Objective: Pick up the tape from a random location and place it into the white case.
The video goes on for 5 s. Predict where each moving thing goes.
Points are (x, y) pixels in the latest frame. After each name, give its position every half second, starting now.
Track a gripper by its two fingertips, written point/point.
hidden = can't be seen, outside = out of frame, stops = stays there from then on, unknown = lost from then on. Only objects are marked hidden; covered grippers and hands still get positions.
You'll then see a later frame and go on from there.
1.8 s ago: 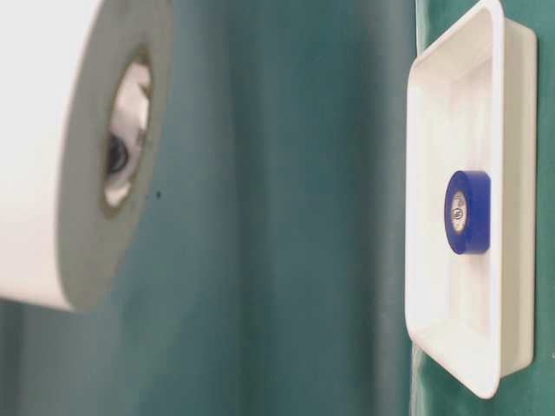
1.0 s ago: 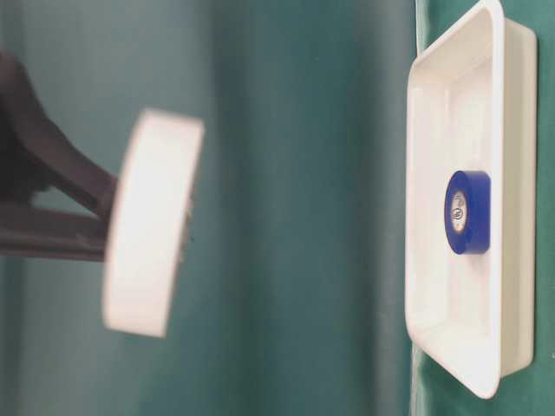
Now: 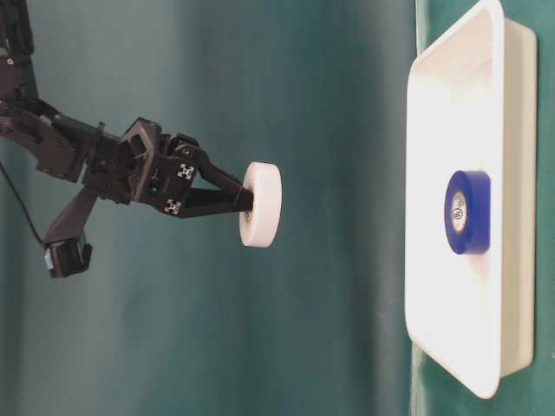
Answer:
white tape roll: (261, 205) (277, 150) (282, 129) (281, 128) (298, 126) (340, 122) (388, 118) (446, 117) (445, 117) (469, 114) (469, 114)
right gripper: (265, 205)/(263, 201) (282, 150)/(278, 147) (287, 129)/(284, 126) (287, 128)/(283, 125) (303, 126)/(300, 123) (345, 122)/(341, 119) (392, 119)/(388, 116) (453, 118)/(447, 116) (452, 118)/(447, 116) (449, 115)/(447, 114) (423, 115)/(420, 114)

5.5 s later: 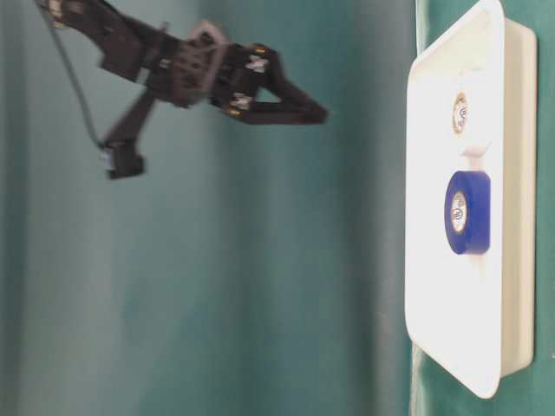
right gripper: (328, 115)/(325, 114) (317, 145)/(319, 138) (286, 145)/(297, 133) (218, 66)/(232, 57) outside outside outside outside outside outside outside
left gripper: outside outside outside outside outside outside outside outside outside (253, 414)/(257, 381) (264, 328)/(261, 293)

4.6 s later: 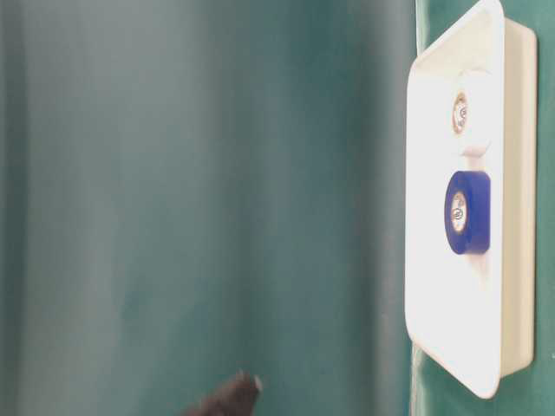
left gripper: (253, 414)/(257, 381) (265, 317)/(261, 282) (258, 315)/(257, 281) (353, 341)/(332, 302) (356, 342)/(335, 305) (360, 345)/(337, 306) (409, 354)/(375, 314) (508, 360)/(468, 317) (553, 357)/(531, 314) (553, 362)/(542, 318) (553, 367)/(553, 322)

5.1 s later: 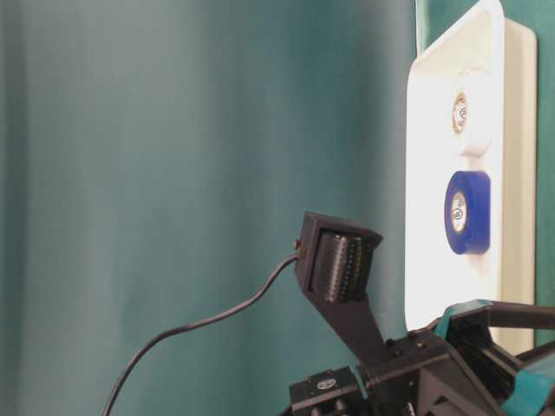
yellow tape roll: hidden hidden hidden hidden hidden (227, 349) (210, 351) (208, 352) (212, 346) (232, 325) (257, 299)
left gripper: (553, 368)/(553, 322) (553, 355)/(553, 329) (553, 355)/(553, 329) (441, 360)/(435, 336) (327, 365)/(315, 343) (246, 369)/(232, 348) (228, 371)/(216, 349) (225, 372)/(214, 350) (228, 358)/(218, 341) (245, 319)/(237, 315) (270, 286)/(261, 288)

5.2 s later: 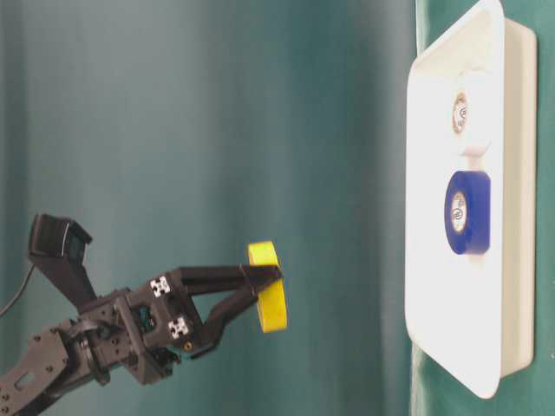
yellow tape roll: (268, 287) (265, 283) (305, 294) (345, 304) (402, 305) (445, 304) (459, 299) (468, 294) stops
left gripper: (282, 273)/(272, 276) (279, 270)/(270, 274) (321, 280)/(310, 283) (364, 290)/(350, 292) (424, 293)/(407, 295) (471, 293)/(450, 295) (482, 289)/(453, 291) (448, 281)/(417, 285) (347, 269)/(333, 274) (328, 267)/(318, 268) (349, 255)/(341, 249)

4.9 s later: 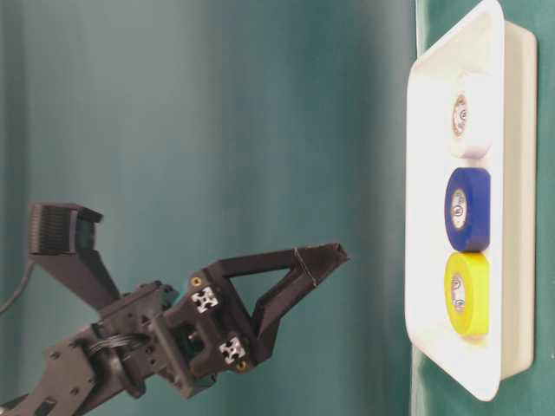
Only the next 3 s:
left gripper: (349, 257)/(341, 251) (349, 244)/(343, 238) (282, 288)/(273, 276) (205, 361)/(207, 341) (206, 391)/(209, 367) (228, 408)/(227, 380) (223, 407)/(224, 379)

